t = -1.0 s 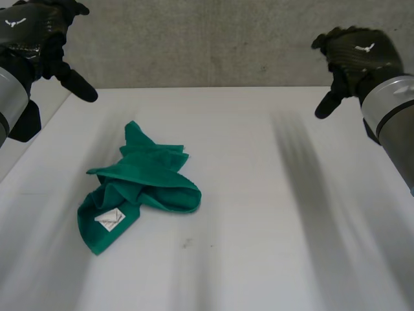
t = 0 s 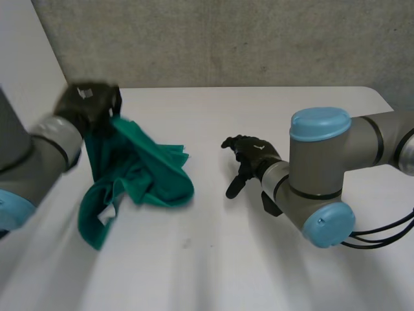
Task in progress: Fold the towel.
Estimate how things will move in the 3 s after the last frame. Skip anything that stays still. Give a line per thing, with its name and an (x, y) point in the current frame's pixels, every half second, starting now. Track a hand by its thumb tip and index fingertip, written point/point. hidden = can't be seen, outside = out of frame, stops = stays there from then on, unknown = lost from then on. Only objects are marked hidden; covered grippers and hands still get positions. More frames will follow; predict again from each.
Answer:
green towel: (133, 174) (114, 148) (116, 136) (140, 125) (224, 144) (225, 182) (221, 181)
left robot hand: (107, 132)/(116, 118) (69, 44)/(70, 32) (56, 21)/(55, 9) (54, 34)/(55, 24) (105, 135)/(109, 121) (121, 174)/(127, 159) (103, 164)/(106, 151)
right robot hand: (230, 196)/(223, 146) (191, 198)/(191, 150) (144, 190)/(149, 147) (208, 136)/(206, 121) (300, 128)/(288, 108) (297, 200)/(287, 179) (323, 236)/(300, 190)

